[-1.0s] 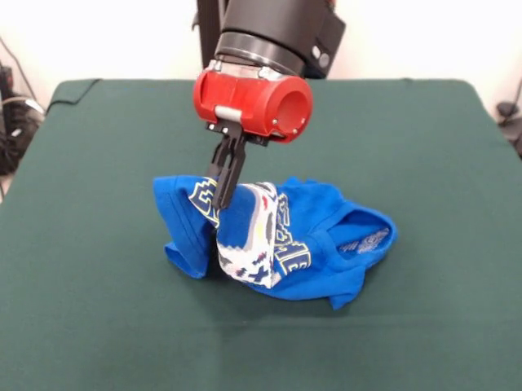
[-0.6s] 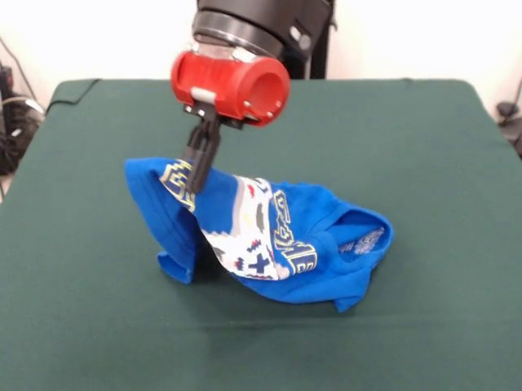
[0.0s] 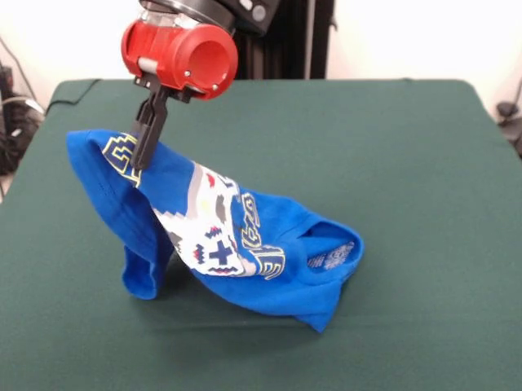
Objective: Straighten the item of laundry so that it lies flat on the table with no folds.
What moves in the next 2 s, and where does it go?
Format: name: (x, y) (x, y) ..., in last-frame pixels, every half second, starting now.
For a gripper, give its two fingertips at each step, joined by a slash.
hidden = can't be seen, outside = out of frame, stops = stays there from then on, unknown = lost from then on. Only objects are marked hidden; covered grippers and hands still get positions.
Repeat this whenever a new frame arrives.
blue printed T-shirt: (217, 237) (195, 294) (199, 297) stops
gripper: (131, 161)/(131, 161) (147, 168)/(126, 156) (157, 160)/(134, 148) (262, 114)/(231, 99) (375, 87)/(338, 72)

